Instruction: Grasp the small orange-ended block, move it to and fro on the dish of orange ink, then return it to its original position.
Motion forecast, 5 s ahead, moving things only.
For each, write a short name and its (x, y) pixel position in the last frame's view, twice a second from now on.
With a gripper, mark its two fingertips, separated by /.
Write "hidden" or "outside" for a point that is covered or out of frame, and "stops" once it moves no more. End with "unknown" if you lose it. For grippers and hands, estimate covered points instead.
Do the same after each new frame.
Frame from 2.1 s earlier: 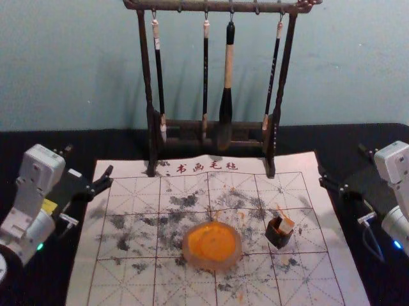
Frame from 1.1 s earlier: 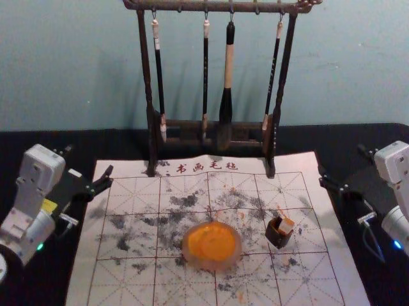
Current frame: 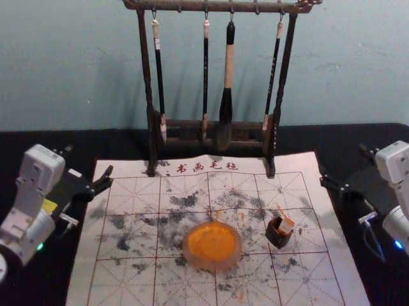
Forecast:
robot's right gripper: (323, 166)/(360, 145) (312, 177)/(348, 152) (289, 218)/(318, 187) (282, 232)/(308, 202) (279, 237)/(304, 208) (278, 237)/(303, 209) (278, 237)/(303, 209) (281, 233)/(299, 212) (288, 226)/(294, 219) (291, 225)/(294, 221) (291, 225)/(294, 221)

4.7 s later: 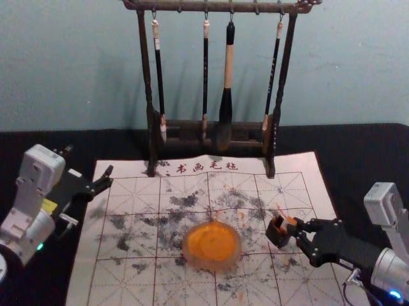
small orange-ended block: (285, 228) (287, 220) (288, 212) (290, 204) (269, 215) (247, 225) (236, 230) (227, 234) (218, 237) (212, 241) (209, 239)
robot's right gripper: (291, 225)/(294, 221) (290, 226)/(293, 223) (293, 218)/(296, 215) (299, 198)/(302, 195) (273, 202)/(275, 198) (249, 222)/(251, 218) (240, 224)/(242, 220) (230, 229)/(232, 224) (220, 233)/(222, 228) (214, 237)/(215, 232) (210, 233)/(211, 228)

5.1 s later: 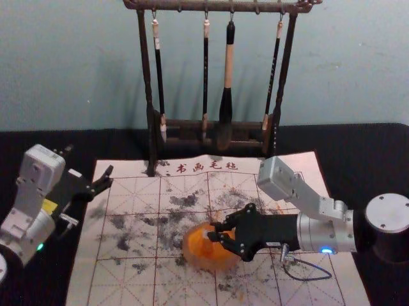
small orange-ended block: (208, 238) (214, 233) (219, 228) (223, 229) (223, 243) (217, 244) (212, 240) (215, 232) (221, 229) (221, 235) (214, 241)
robot's right gripper: (210, 232)/(211, 227) (211, 227)/(212, 223) (219, 220)/(221, 216) (227, 224)/(228, 219) (227, 241)/(228, 236) (219, 243)/(220, 237) (214, 234)/(215, 229) (216, 227)/(217, 222) (224, 222)/(226, 218) (224, 231)/(225, 226) (216, 238)/(217, 233)

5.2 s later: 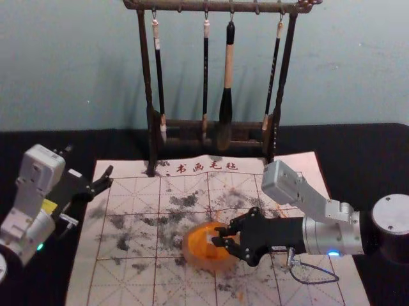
small orange-ended block: (212, 242) (211, 232) (220, 226) (221, 238) (215, 242) (214, 232) (223, 227) (223, 233) (226, 221) (249, 203) (272, 206)
robot's right gripper: (214, 237)/(215, 232) (214, 226)/(215, 222) (223, 222)/(224, 217) (224, 233)/(225, 228) (218, 237)/(219, 232) (217, 225)/(219, 221) (228, 222)/(230, 217) (225, 229)/(227, 224) (229, 216)/(230, 211) (255, 195)/(257, 191) (279, 202)/(281, 198)

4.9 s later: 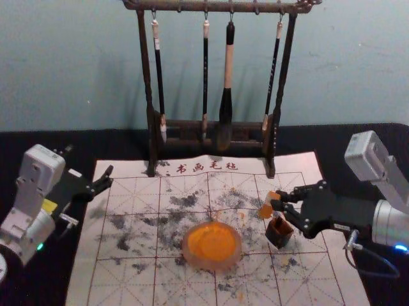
small orange-ended block: (269, 205) (283, 210) (286, 214) (285, 218) (284, 221) (282, 223) (281, 224) (282, 225) (283, 225) stops
robot's right gripper: (275, 200)/(277, 196) (288, 205)/(291, 201) (292, 209)/(295, 205) (289, 212)/(291, 208) (287, 217)/(290, 213) (286, 219)/(288, 215) (285, 220)/(287, 216) (285, 220)/(288, 216) (283, 222)/(288, 214) (277, 229)/(292, 206) (275, 234)/(295, 203)

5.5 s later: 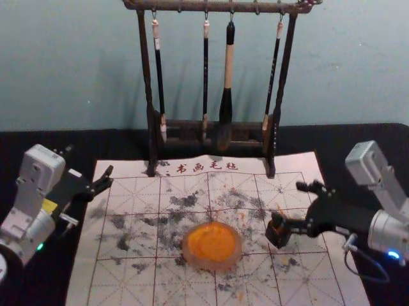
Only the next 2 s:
robot's right gripper: (274, 211)/(298, 181) (303, 174)/(338, 153) (314, 196)/(349, 181) stops

